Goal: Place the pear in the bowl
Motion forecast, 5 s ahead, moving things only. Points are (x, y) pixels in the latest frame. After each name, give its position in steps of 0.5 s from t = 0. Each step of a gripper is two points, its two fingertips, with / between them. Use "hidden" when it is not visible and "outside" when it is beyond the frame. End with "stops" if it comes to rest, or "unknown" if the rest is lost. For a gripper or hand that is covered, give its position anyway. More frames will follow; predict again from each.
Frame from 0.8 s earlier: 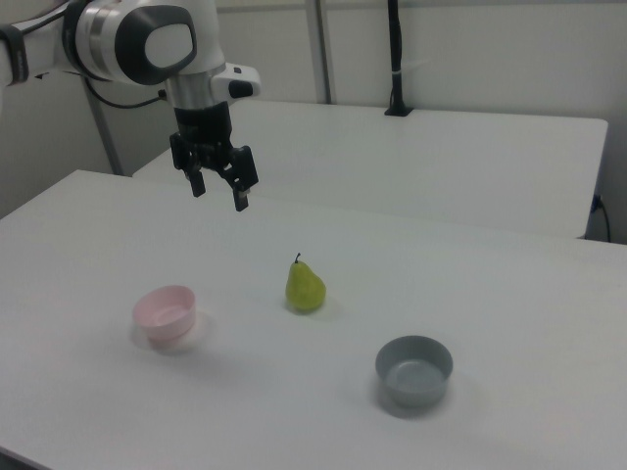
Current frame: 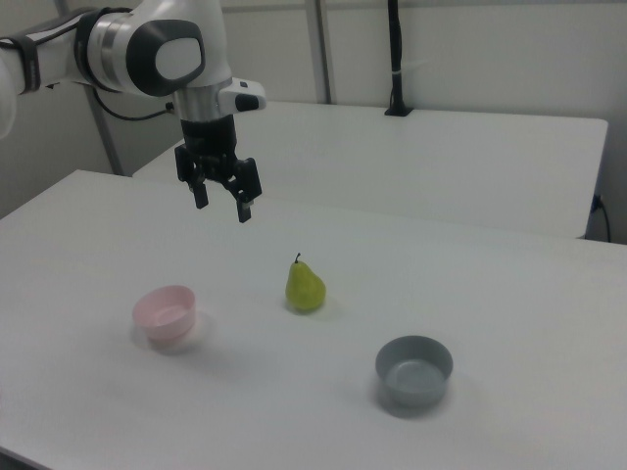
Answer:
green pear: (306, 287) (306, 287) (306, 287) (306, 287) (305, 265) (289, 238) (217, 231) (165, 236) (163, 265) (161, 295) (160, 311)
gripper: (245, 220)/(206, 208) (282, 230)/(244, 219) (307, 263)/(270, 255) (321, 288)/(282, 283) (324, 285)/(292, 282) (315, 234)/(282, 231) (230, 223)/(195, 221) (174, 239)/(138, 239) (177, 289)/(142, 289) (180, 297)/(143, 297) (184, 283)/(142, 283)

